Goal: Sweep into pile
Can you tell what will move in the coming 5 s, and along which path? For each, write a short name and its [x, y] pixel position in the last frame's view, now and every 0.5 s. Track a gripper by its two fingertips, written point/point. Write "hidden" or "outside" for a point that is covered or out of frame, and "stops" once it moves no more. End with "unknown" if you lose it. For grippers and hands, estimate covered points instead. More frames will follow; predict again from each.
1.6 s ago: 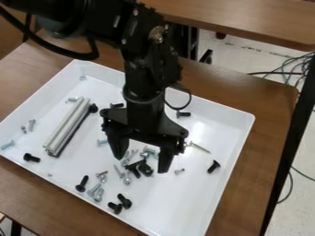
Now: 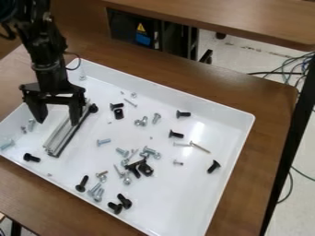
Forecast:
aluminium extrusion bar: [68, 127] [64, 122] [61, 117] [53, 109] [46, 113] [55, 106] [72, 96] [97, 104] [144, 129] [171, 160] [138, 113]
black round-head bolt: [92, 109] [96, 106] [100, 104] [104, 100] [101, 94] [94, 93] [91, 95] [112, 103] [164, 129] [196, 159] [203, 165]
black countersunk screw: [117, 106] [117, 106] [117, 106] [117, 106] [117, 106] [117, 106] [117, 106] [126, 110] [166, 130] [195, 156] [202, 160]
black square nut: [119, 114] [119, 114] [119, 114] [119, 114] [119, 114] [119, 114] [119, 114] [126, 117] [160, 140] [191, 171] [197, 176]
black countersunk screw: [183, 114] [183, 114] [183, 114] [183, 114] [183, 114] [183, 113] [183, 113] [183, 113] [193, 117] [219, 124] [224, 125]
black countersunk screw: [176, 134] [176, 134] [176, 134] [176, 134] [176, 134] [176, 134] [176, 134] [176, 134] [183, 147] [202, 178] [206, 184]
black countersunk screw: [214, 167] [214, 167] [214, 167] [214, 167] [214, 167] [214, 167] [214, 167] [214, 167] [214, 170] [217, 178] [217, 180]
black square nut: [146, 169] [146, 169] [146, 169] [146, 169] [146, 169] [146, 169] [146, 169] [146, 169] [142, 176] [134, 191] [133, 194]
black countersunk screw: [135, 171] [135, 171] [135, 171] [135, 171] [135, 171] [135, 171] [135, 171] [135, 171] [133, 173] [130, 178] [128, 178]
long thin black screw: [136, 164] [136, 164] [136, 164] [136, 164] [136, 164] [136, 164] [136, 164] [136, 164] [137, 168] [138, 177] [137, 179]
silver bolt: [156, 118] [156, 118] [156, 118] [156, 118] [156, 118] [156, 118] [156, 118] [158, 119] [177, 128] [211, 145] [227, 152]
silver bolt: [144, 121] [144, 121] [144, 121] [144, 121] [144, 121] [144, 121] [144, 121] [148, 122] [174, 135] [212, 158] [219, 159]
silver bolt: [149, 150] [149, 150] [149, 150] [149, 150] [149, 150] [149, 150] [149, 150] [149, 150] [157, 160] [176, 183] [190, 192]
robot gripper: [40, 123]/[74, 125] [40, 121]/[69, 125] [40, 120]/[64, 126] [36, 114]/[57, 121] [32, 122]/[52, 126] [41, 114]/[59, 119] [57, 100]/[72, 108] [83, 105]/[94, 116] [129, 130]/[140, 142] [154, 160]/[168, 174] [122, 119]/[137, 130]

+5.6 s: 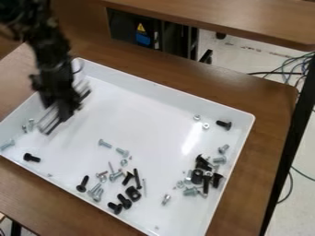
aluminium extrusion bar: [64, 108] [64, 127] [90, 146] [140, 166] [151, 164] [105, 132] [50, 122] [31, 129] [65, 143] [123, 167] [164, 187]
black square nut: [133, 194] [133, 194] [133, 194] [156, 204] [179, 215] [180, 216] [180, 216] [180, 216] [180, 216] [181, 217] [187, 218]
black countersunk screw: [128, 178] [128, 178] [128, 178] [156, 187] [185, 198] [187, 200] [187, 200] [187, 200] [187, 200] [187, 200] [191, 201]
long thin black screw: [137, 179] [137, 179] [138, 179] [160, 182] [183, 187] [183, 188] [183, 188] [183, 188] [183, 188] [184, 188] [187, 188]
black socket-head bolt: [32, 158] [45, 165] [81, 178] [136, 199] [163, 211] [162, 211] [162, 211] [162, 211] [162, 211] [165, 212] [172, 215]
black round-head bolt: [83, 184] [83, 184] [99, 189] [140, 207] [166, 219] [166, 219] [166, 219] [166, 219] [166, 219] [168, 220] [174, 224]
black socket-head bolt: [125, 201] [125, 201] [128, 202] [158, 219] [184, 233] [184, 233] [184, 233] [184, 233] [184, 233] [185, 233] [188, 234]
silver bolt: [105, 144] [105, 144] [105, 144] hidden hidden [182, 172] [182, 172] [182, 172] [182, 172] hidden hidden
silver bolt: [123, 152] [123, 153] [132, 158] hidden hidden [189, 176] [189, 176] [189, 176] [189, 176] hidden hidden
silver bolt: [190, 192] [190, 192] [190, 192] [193, 197] [197, 202] [198, 202] [198, 202] [198, 202] [198, 202] [199, 202] [203, 201]
silver bolt: [94, 190] [94, 190] [105, 195] [141, 213] [168, 227] [168, 227] [168, 227] [168, 227] [168, 227] [170, 228] [177, 231]
silver bolt: [99, 195] [99, 195] [107, 200] [141, 219] [167, 233] [167, 233] [167, 233] [167, 233] [167, 233] [168, 234] [170, 234]
robot gripper: [47, 108]/[63, 121] [47, 130]/[62, 142] [74, 151]/[90, 163] [125, 172]/[142, 184] [135, 171]/[154, 182] [88, 138]/[106, 149] [32, 124]/[50, 136] [13, 133]/[30, 145] [49, 146]/[65, 158] [107, 172]/[125, 183] [149, 196]/[169, 205]

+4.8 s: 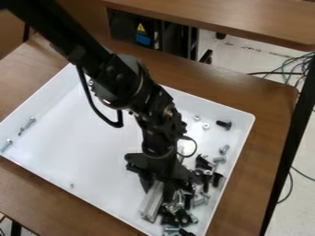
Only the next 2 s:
aluminium extrusion bar: [163, 184] [156, 181] [119, 149] [98, 141] [94, 139]
black square nut: [183, 217] [191, 219] stops
black countersunk screw: [188, 201] [195, 202] stops
black socket-head bolt: [167, 213] [175, 217] [173, 216] stops
black round-head bolt: [169, 221] [179, 226] [177, 224] stops
silver bolt: [172, 229] [182, 232] stops
silver bolt: [170, 234] hidden [177, 234] stops
robot gripper: [147, 193]/[167, 202] [141, 191]/[162, 198] [104, 160]/[126, 164] [83, 152]/[105, 154] [65, 132]/[100, 133]

